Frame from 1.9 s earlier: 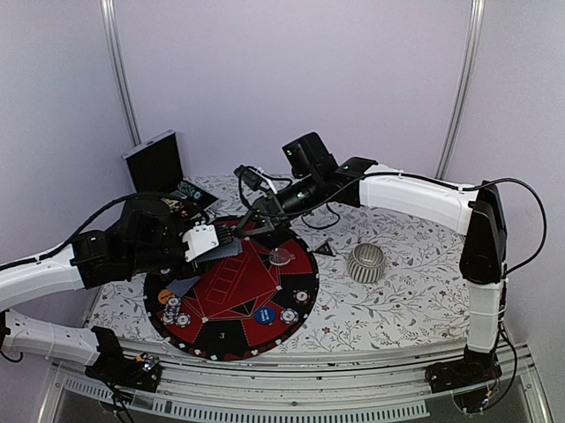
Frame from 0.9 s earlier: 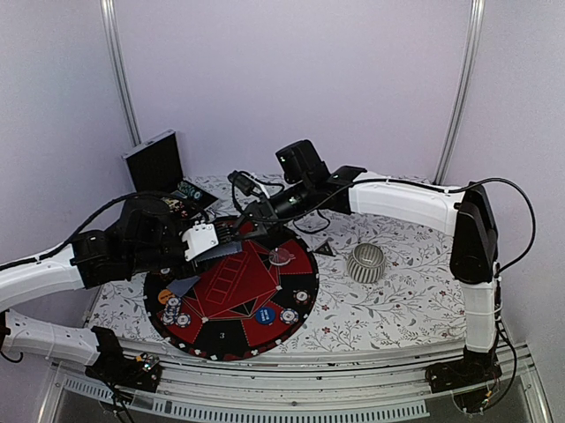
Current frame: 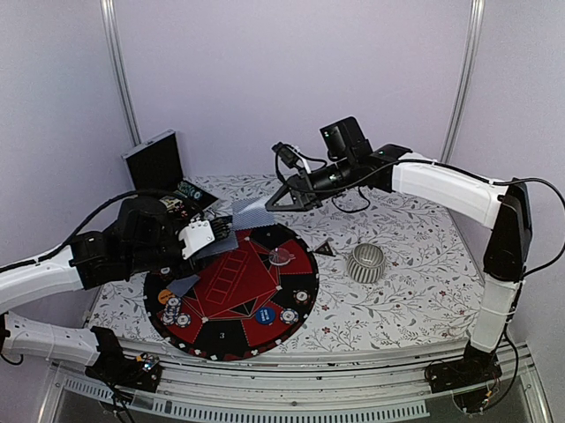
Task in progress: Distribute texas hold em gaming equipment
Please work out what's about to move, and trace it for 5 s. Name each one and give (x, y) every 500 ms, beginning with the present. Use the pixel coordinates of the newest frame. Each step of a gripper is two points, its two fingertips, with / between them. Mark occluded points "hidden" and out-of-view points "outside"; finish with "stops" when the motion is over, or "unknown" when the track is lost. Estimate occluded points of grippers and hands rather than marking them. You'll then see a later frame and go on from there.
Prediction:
deck of blue-backed cards: (214, 244) (206, 237) (203, 237) (202, 237) stops
blue-backed playing card: (252, 212) (261, 273) (246, 321) (249, 332) (250, 335) stops
blue-backed playing card: (215, 243) (208, 236) (205, 236) (204, 237) (203, 237) (202, 238) (203, 238) (205, 238) (211, 236) (226, 245) (269, 287)
left gripper: (229, 228)/(222, 249) (217, 222)/(214, 242) (215, 223)/(211, 241) (214, 224)/(210, 242) (212, 225)/(209, 243) stops
right gripper: (265, 206)/(267, 210) (272, 263)/(274, 267) (252, 309)/(255, 313) (243, 293)/(247, 297) (226, 258)/(232, 263) (210, 223)/(216, 228) (206, 231)/(209, 237) (208, 227)/(210, 231) (209, 220)/(212, 224) (217, 221)/(221, 225) (232, 227)/(240, 230)

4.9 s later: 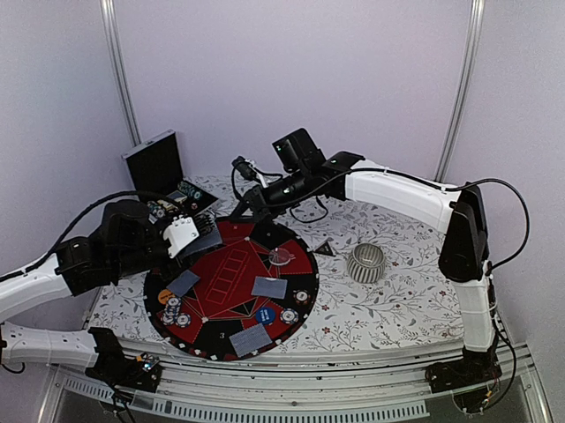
deck of blue-backed cards: (199, 239) (195, 239) (194, 239) (194, 239) (193, 240) (191, 241) (189, 241) (183, 239) (171, 231) (173, 235) (176, 242)
blue-backed playing card: (269, 287) (269, 287) (269, 287) (269, 287) (267, 286) (256, 294) stops
blue-backed playing card: (200, 238) (197, 238) (196, 238) (196, 238) (195, 239) (193, 240) (190, 241) (185, 238) (173, 230) (175, 234) (178, 241)
left gripper: (211, 226)/(207, 244) (207, 224)/(203, 243) (206, 224)/(202, 243) (206, 224)/(202, 243) (205, 225)/(201, 245) (203, 226)/(199, 246) (199, 225)/(196, 246) (192, 222)/(191, 243) (177, 213)/(180, 235) (179, 215)/(182, 239) (183, 222)/(185, 246)
right gripper: (228, 218)/(235, 221) (251, 265)/(264, 266) (268, 290)/(283, 286) (273, 286)/(285, 284) (275, 282)/(285, 283) (260, 280)/(275, 279) (253, 272)/(271, 273) (268, 197)/(296, 214) (279, 212)/(309, 230) (267, 246)/(279, 258) (262, 275)/(265, 282)

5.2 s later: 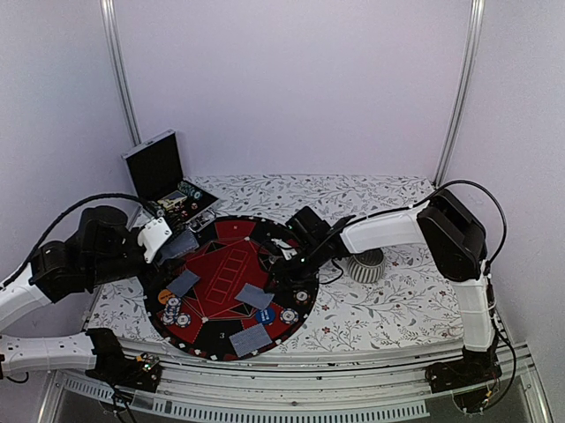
deck of blue-backed cards: (177, 244) (172, 243) (167, 236) (164, 219) (161, 207) (155, 201) (152, 199) (155, 200) (161, 204) (179, 221) (198, 237)
blue-backed playing card: (254, 296) (252, 297) (234, 279) (198, 252) (183, 259) (186, 269) (182, 278) stops
blue-backed playing card: (178, 243) (174, 242) (169, 235) (166, 218) (163, 206) (157, 200) (153, 198) (157, 199) (162, 203) (182, 220) (201, 237)
left gripper: (184, 226)/(185, 249) (177, 225)/(181, 248) (172, 216)/(176, 240) (168, 196)/(174, 223) (163, 182)/(172, 211) (155, 175)/(167, 204) (151, 174)/(163, 203) (155, 176)/(166, 204) (161, 180)/(171, 208) (184, 203)/(188, 226) (207, 226)/(205, 244)
right gripper: (264, 286)/(267, 292) (261, 292)/(263, 296) (246, 276)/(248, 280) (207, 254)/(209, 258) (186, 263)/(189, 267) (186, 269)/(190, 276) (184, 276)/(191, 293) (184, 274)/(194, 299) (185, 268)/(197, 299) (191, 242)/(202, 262) (198, 217)/(208, 225)

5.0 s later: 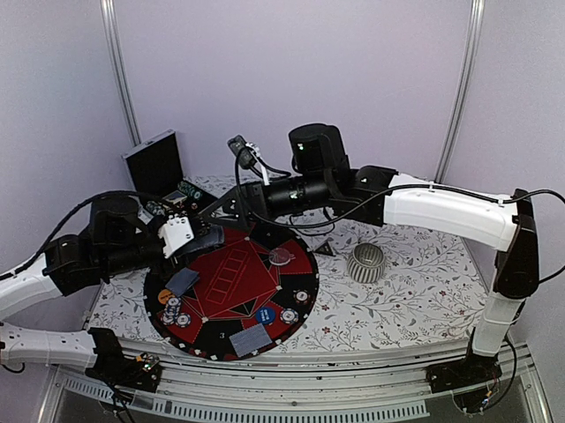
blue-backed playing card: (202, 238) (205, 242) (207, 246) (209, 246) (211, 245) (212, 244) (212, 242) (213, 242) (214, 243) (217, 241) (220, 238)
left gripper: (209, 227)/(207, 245) (211, 232)/(209, 249) (213, 236)/(211, 253) stops
right gripper: (199, 215)/(208, 222) (201, 224)/(211, 233) (203, 233)/(213, 244) (208, 236)/(215, 244) (214, 240)/(217, 244) (215, 239)/(217, 243) (222, 229)/(225, 233) (225, 231)/(228, 235) (226, 233)/(228, 238) (229, 226)/(231, 231) (233, 217)/(235, 222)

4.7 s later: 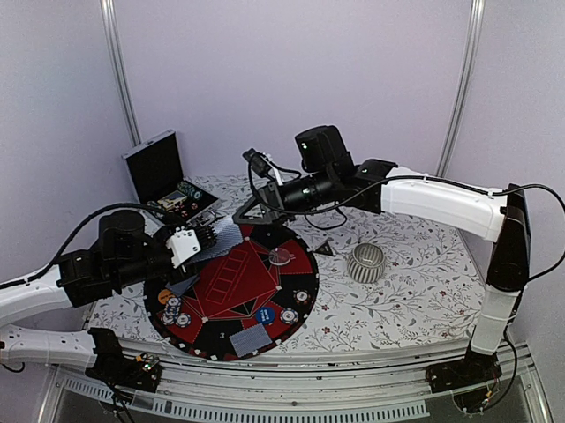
deck of blue-backed cards: (206, 247) (206, 247) (207, 247) (207, 247) (207, 247) (207, 248) (208, 248) (208, 248) (209, 247) (205, 242) (201, 234)
blue-backed playing card: (220, 238) (221, 238) (217, 243) (217, 243) (219, 244) (220, 245) (219, 246) (219, 247) (229, 244) (262, 233) (245, 339)
blue-backed playing card: hidden hidden hidden hidden hidden hidden hidden hidden (212, 246) (207, 240) (204, 233)
left gripper: (215, 237)/(213, 253) (216, 236)/(213, 253) (216, 236)/(214, 253) (217, 237)/(214, 253) (217, 238)/(214, 253) (218, 238)/(214, 254) (218, 238)/(215, 254) (219, 239)/(215, 255) (219, 238)/(216, 253) (216, 232)/(213, 248) (212, 224)/(209, 241)
right gripper: (232, 218)/(235, 222) (233, 217)/(236, 221) (229, 221)/(232, 225) (229, 229)/(231, 233) (228, 236)/(231, 241) (228, 240)/(231, 245) (229, 243)/(231, 247) (229, 246)/(232, 250) (241, 235)/(243, 239) (275, 225)/(277, 231) (251, 328)/(254, 333)

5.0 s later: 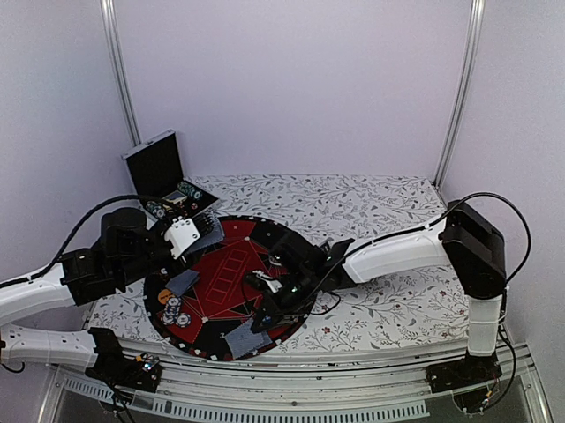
deck of blue-backed cards: (201, 234) (201, 234) (202, 238) (203, 240) (203, 241) (204, 241) (205, 242) (205, 242) (205, 241) (198, 233) (192, 227)
blue-backed playing card: (204, 233) (203, 232) (207, 236) (209, 238) (209, 240) (213, 240) (215, 240) (222, 235) (236, 218) (257, 206) (224, 263)
left gripper: (212, 224)/(209, 241) (211, 223)/(209, 240) (213, 226)/(210, 244) (214, 229)/(210, 246) (214, 230)/(210, 247) (214, 231)/(211, 248) (215, 231)/(212, 248) (216, 231)/(212, 248) (216, 230)/(212, 247) (208, 220)/(206, 238) (200, 212)/(200, 231)
right gripper: (251, 328)/(254, 332) (253, 332)/(257, 335) (254, 263)/(264, 270) (224, 214)/(236, 220) (209, 229)/(216, 237) (217, 230)/(220, 235) (221, 232)/(223, 236) (231, 224)/(233, 228) (249, 207)/(251, 211) (271, 200)/(273, 204) (236, 258)/(238, 262)

